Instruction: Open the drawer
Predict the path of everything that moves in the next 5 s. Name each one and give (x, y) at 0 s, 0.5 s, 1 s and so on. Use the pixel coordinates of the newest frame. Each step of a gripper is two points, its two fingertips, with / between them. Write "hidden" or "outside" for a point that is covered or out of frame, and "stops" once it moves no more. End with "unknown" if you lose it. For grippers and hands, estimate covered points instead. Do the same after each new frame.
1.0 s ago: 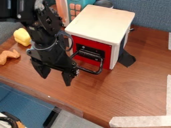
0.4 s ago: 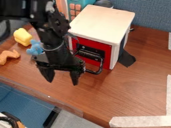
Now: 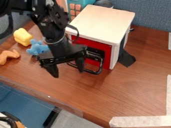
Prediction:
red-fronted wooden drawer: (97, 45) (97, 45) (97, 45) (97, 45) (97, 45) (95, 48) (90, 56) (85, 64) (83, 67) (83, 68) (84, 68)
black robot gripper: (56, 77)/(81, 72) (60, 76)/(82, 68) (64, 75)/(82, 63) (68, 75)/(82, 64) (74, 76)/(82, 68) (73, 78)/(78, 72) (66, 89)/(71, 83) (59, 101)/(64, 94) (56, 105)/(61, 99) (49, 103)/(61, 96) (39, 99)/(60, 90)

